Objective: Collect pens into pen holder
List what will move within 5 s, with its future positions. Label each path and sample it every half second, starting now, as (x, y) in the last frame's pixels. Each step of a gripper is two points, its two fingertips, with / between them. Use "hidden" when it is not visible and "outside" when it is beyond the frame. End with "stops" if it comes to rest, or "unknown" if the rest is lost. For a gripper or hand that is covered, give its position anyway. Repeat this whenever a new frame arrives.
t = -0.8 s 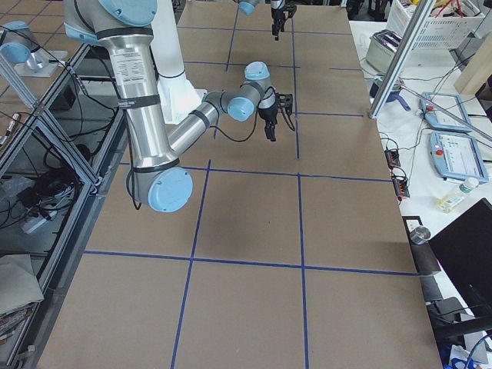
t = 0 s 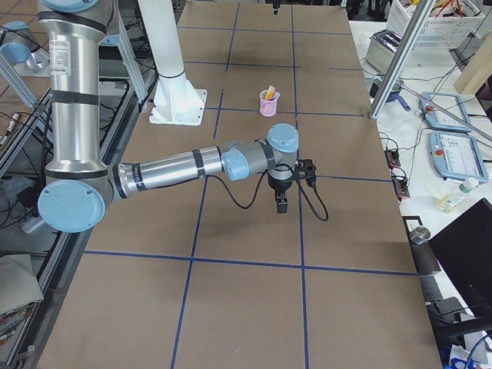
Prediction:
robot's left gripper: (277, 10)/(274, 16) outside/(272, 2) outside outside outside outside outside stops
robot's right gripper: (277, 191)/(280, 213) (268, 208)/(272, 232) (265, 216)/(268, 241) (263, 220)/(266, 245) (260, 224)/(263, 249) stops

